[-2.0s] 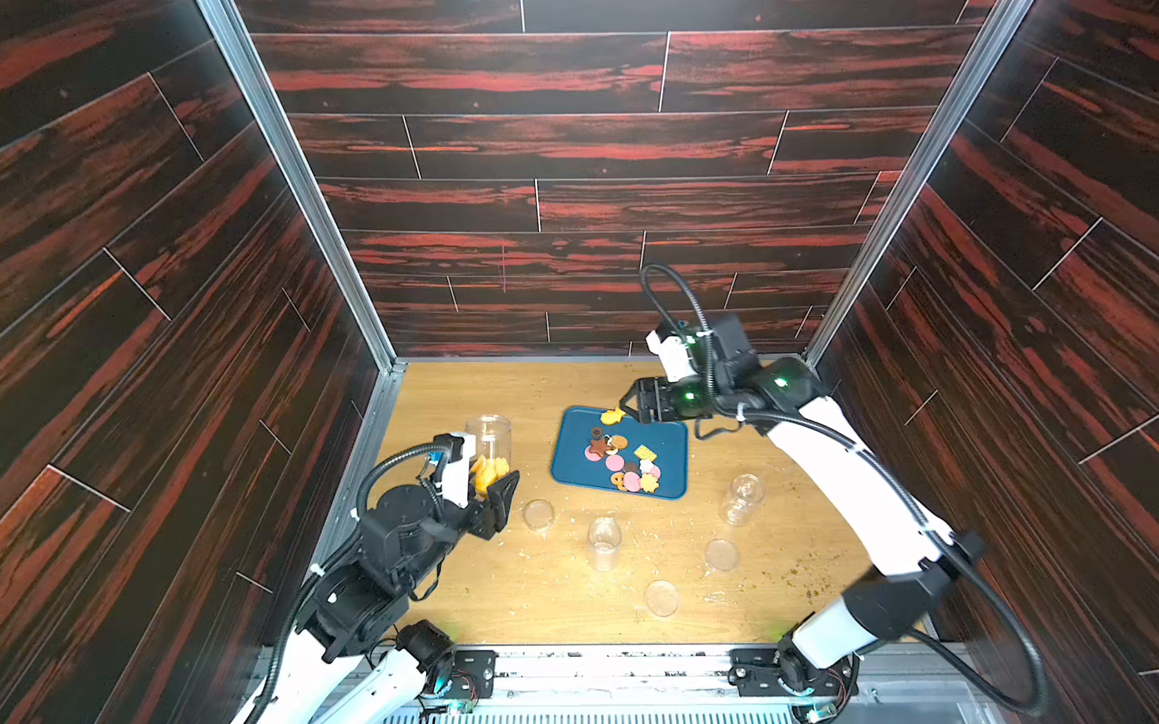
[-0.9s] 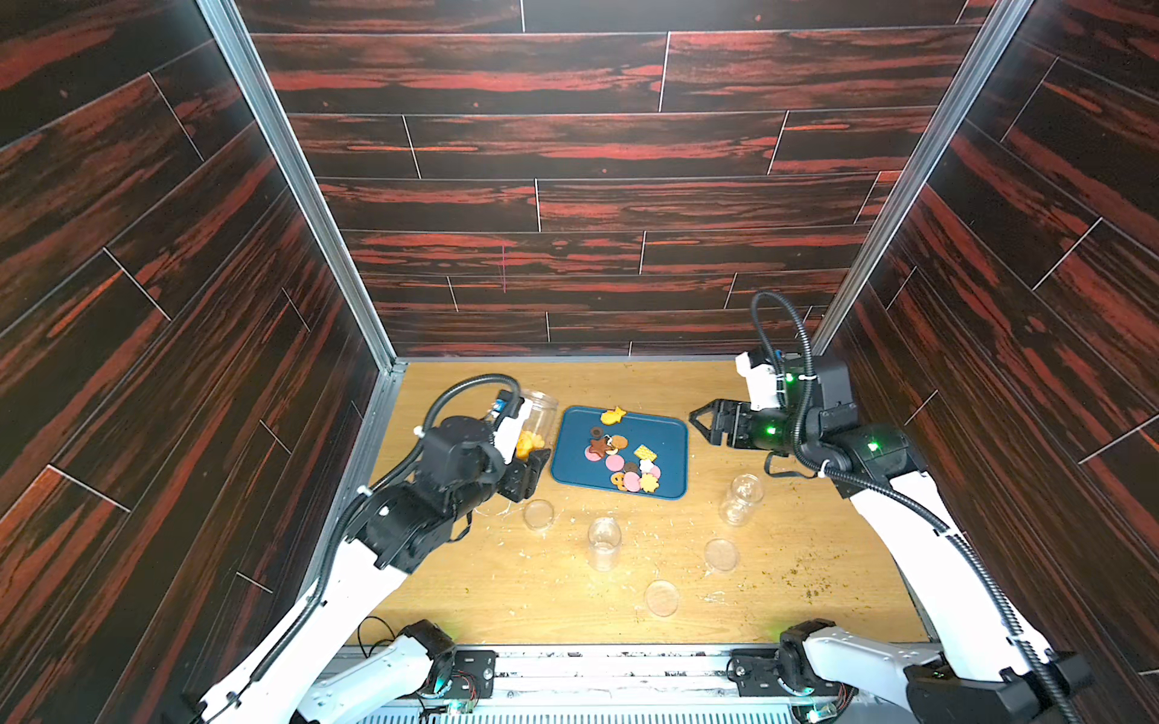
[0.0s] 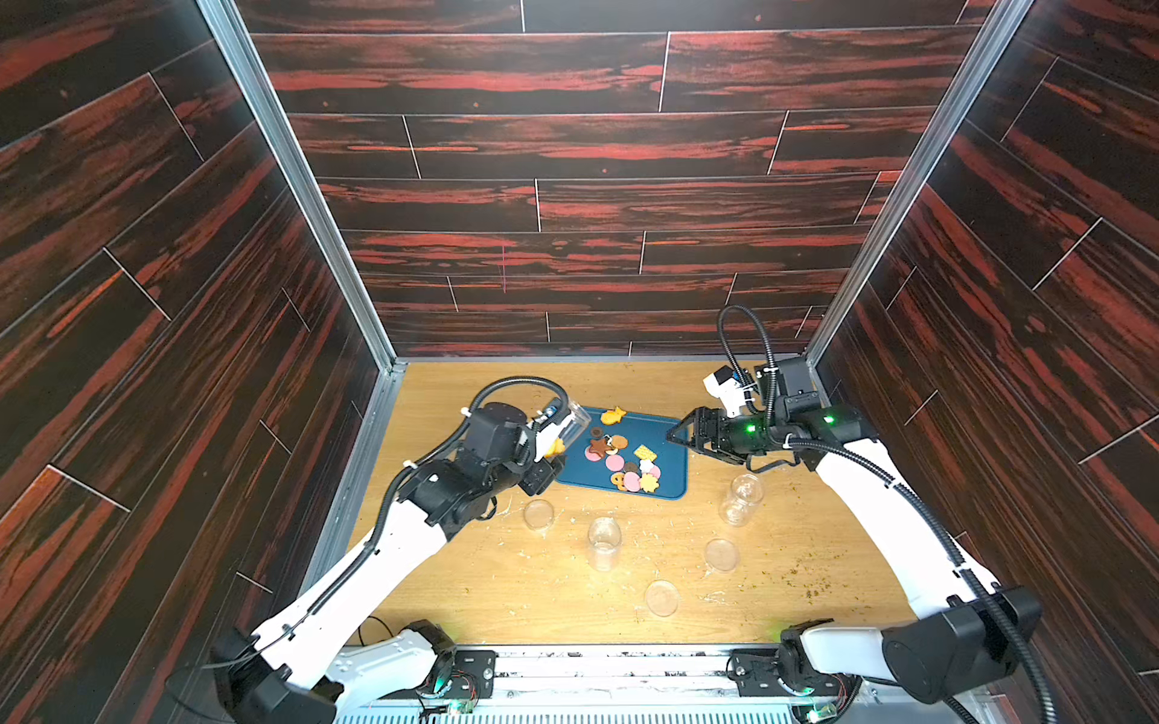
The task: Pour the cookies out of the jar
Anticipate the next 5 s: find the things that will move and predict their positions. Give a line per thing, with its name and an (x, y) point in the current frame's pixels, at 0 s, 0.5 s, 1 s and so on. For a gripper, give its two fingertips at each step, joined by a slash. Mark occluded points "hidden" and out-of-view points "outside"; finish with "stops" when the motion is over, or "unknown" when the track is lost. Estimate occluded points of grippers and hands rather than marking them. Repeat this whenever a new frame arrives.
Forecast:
clear plastic cookie jar: (565, 436) (572, 451) (576, 458) (572, 471) (572, 480) (578, 474) (581, 471) (579, 465) (581, 462) stops
robot's left gripper: (539, 432)/(564, 457) (544, 449)/(566, 475) (546, 452)/(566, 479) (547, 466)/(566, 491) (548, 480)/(566, 504) (553, 479)/(570, 502) (553, 475)/(570, 498) (544, 468)/(560, 491) (545, 464)/(562, 487) (546, 465)/(563, 488) (552, 463)/(572, 483)
robot's right gripper: (669, 436)/(695, 445) (658, 435)/(678, 443) (652, 441)/(672, 449) (660, 414)/(683, 423) (661, 401)/(686, 415) (652, 385)/(677, 399) (648, 390)/(673, 402) (649, 413)/(677, 425) stops

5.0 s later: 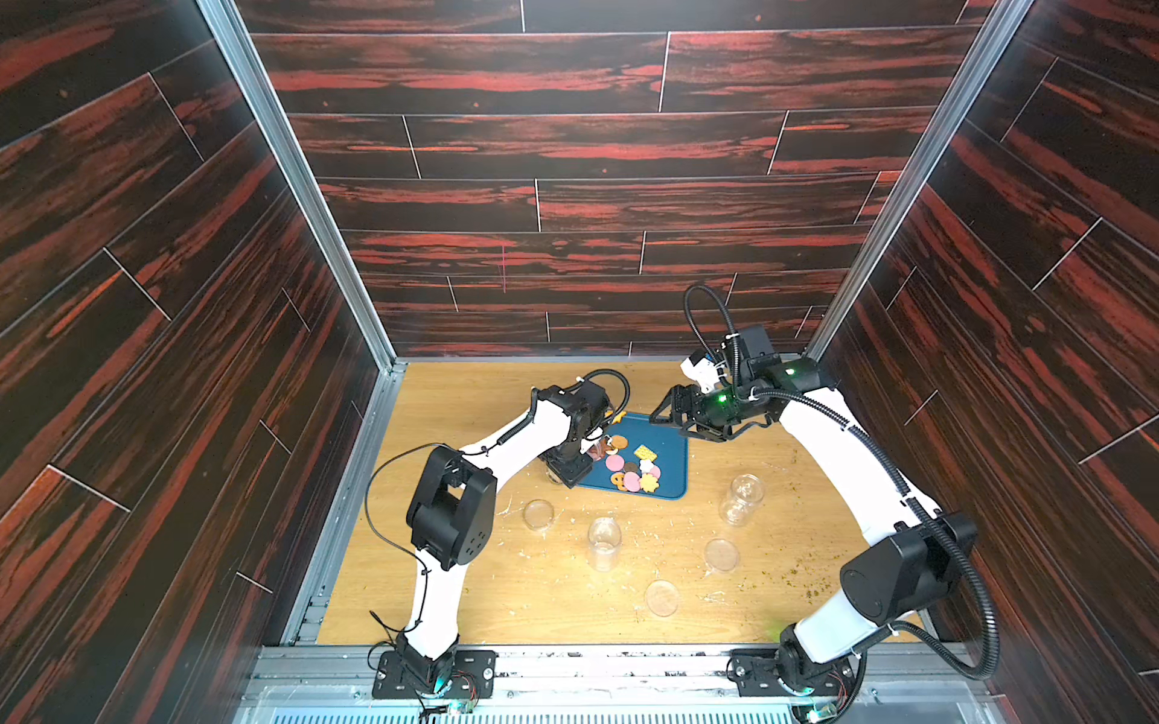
robot's left gripper: (552, 463)/(572, 483) (556, 472)/(579, 489) (568, 480)/(593, 493) (568, 482)/(595, 491) (582, 477)/(610, 481) (597, 474)/(624, 471) (604, 482)/(631, 474) (599, 488)/(624, 476) (598, 492)/(622, 478) (594, 484)/(618, 470) (597, 477)/(621, 464)

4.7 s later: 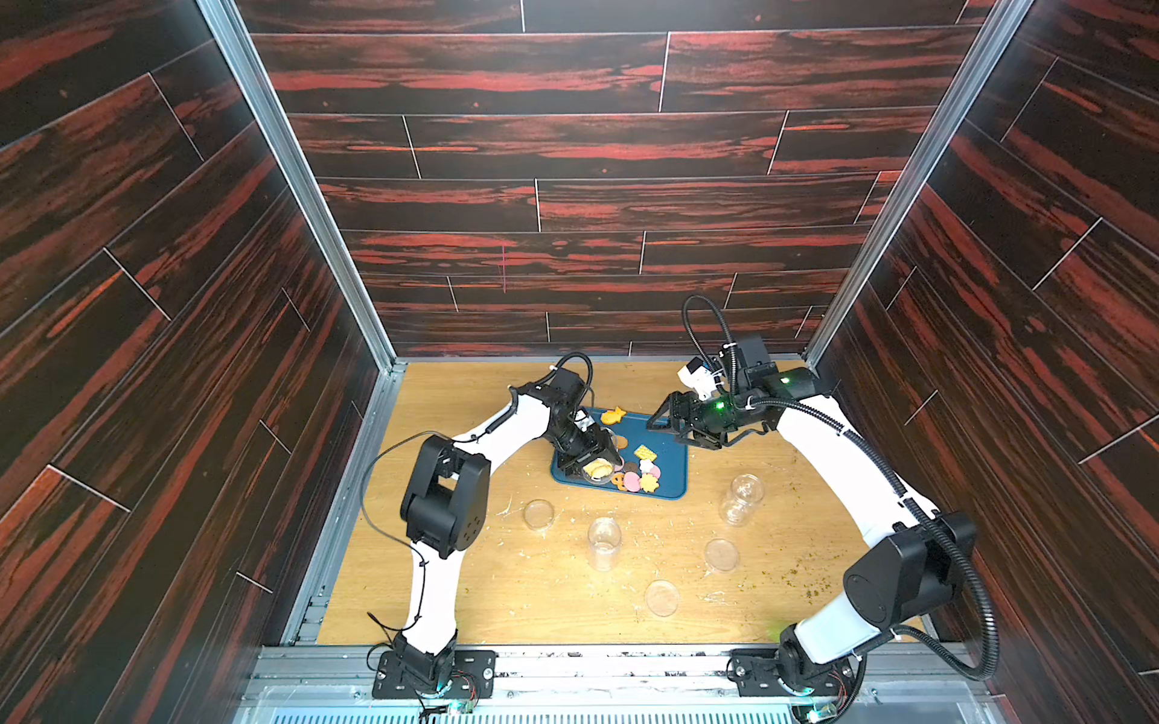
clear plastic cookie jar: (596, 456) (596, 453) (597, 451) (598, 453) (598, 460) (594, 467) (600, 462) (614, 456) (619, 450) (621, 442) (621, 432)
robot's left gripper: (597, 478)/(621, 464) (598, 475)/(622, 462) (602, 463)/(625, 449) (600, 482)/(624, 470) (602, 487)/(627, 476) (595, 490)/(621, 480) (603, 494)/(627, 478) (624, 472)/(643, 451) (625, 477)/(641, 454) (636, 453)/(642, 425) (637, 440)/(637, 411)

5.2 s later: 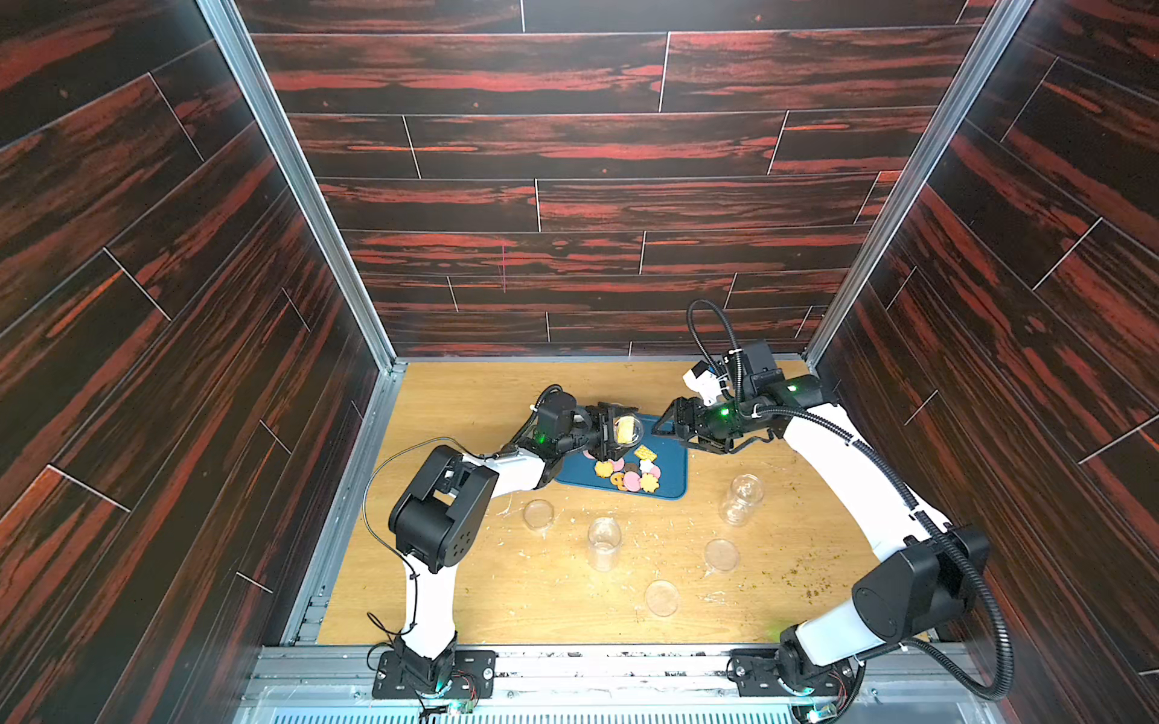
clear plastic cookie jar: (621, 431) (625, 438) (623, 437) (623, 440) (597, 467) (584, 459) (599, 458) (607, 456) (616, 456) stops
robot's left gripper: (638, 438)/(637, 409) (640, 448)/(638, 419) (637, 446)/(636, 417) (642, 449)/(646, 421) (607, 487)/(631, 471) (572, 466)/(599, 473) (588, 470)/(612, 483) (594, 468)/(618, 479) (604, 464)/(628, 473) (611, 462)/(635, 469) (612, 463)/(637, 469)
robot's right gripper: (653, 430)/(681, 440) (653, 430)/(681, 440) (654, 430)/(682, 440) (653, 429)/(681, 439) (654, 442)/(682, 451) (652, 429)/(680, 438) (636, 435)/(658, 445) (631, 441)/(650, 452) (621, 438)/(638, 458) (615, 425)/(628, 449) (615, 425)/(626, 447)

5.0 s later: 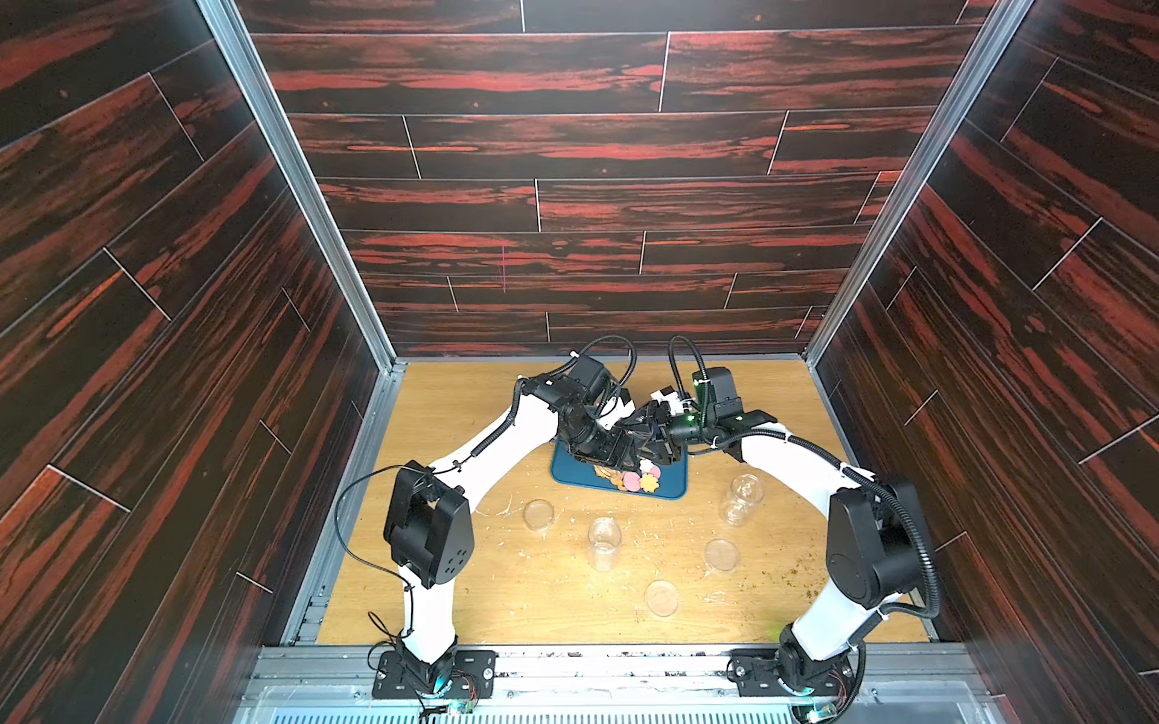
clear plastic cookie jar: (619, 453) (620, 454) (621, 460) (623, 465) (625, 462) (625, 451) (629, 451) (637, 448) (641, 440) (638, 436) (634, 432)
robot's left gripper: (612, 463)/(637, 469) (612, 462)/(639, 468) (598, 447)/(630, 449) (585, 441)/(617, 442) (581, 437)/(614, 439) (571, 422)/(605, 429) (566, 423)/(601, 431) (564, 428)/(598, 437) (565, 431)/(599, 440) (595, 446)/(628, 457) (585, 441)/(620, 451)
robot's right gripper: (615, 425)/(626, 447) (615, 426)/(626, 448) (615, 437)/(625, 460) (615, 442)/(621, 471) (619, 438)/(617, 468) (619, 421)/(614, 450) (623, 427)/(618, 455) (643, 413)/(637, 442) (635, 421)/(631, 451) (625, 407)/(620, 437) (620, 410)/(615, 440)

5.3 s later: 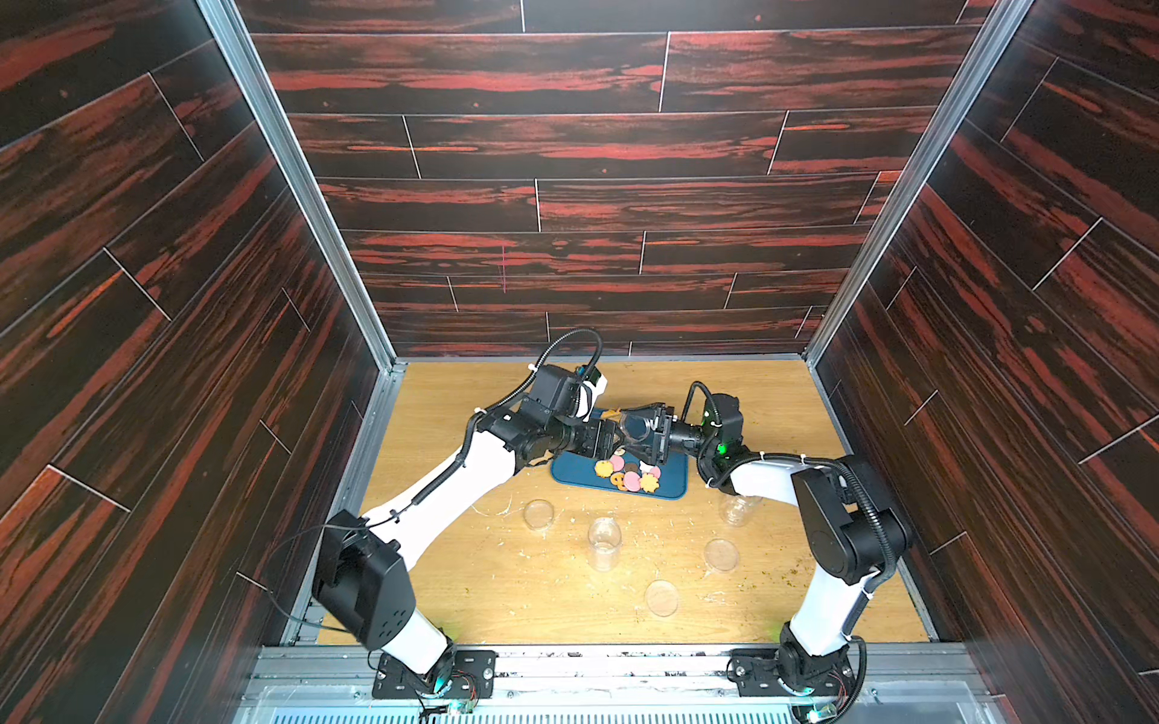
clear plastic cookie jar: (632, 429) (621, 431) (610, 434) (599, 436) stops
robot's right gripper: (619, 409)/(614, 439) (619, 405)/(613, 441) (628, 418)/(627, 463) (643, 404)/(660, 442) (647, 423)/(670, 458) (648, 429)/(672, 463) (648, 429)/(672, 463) stops

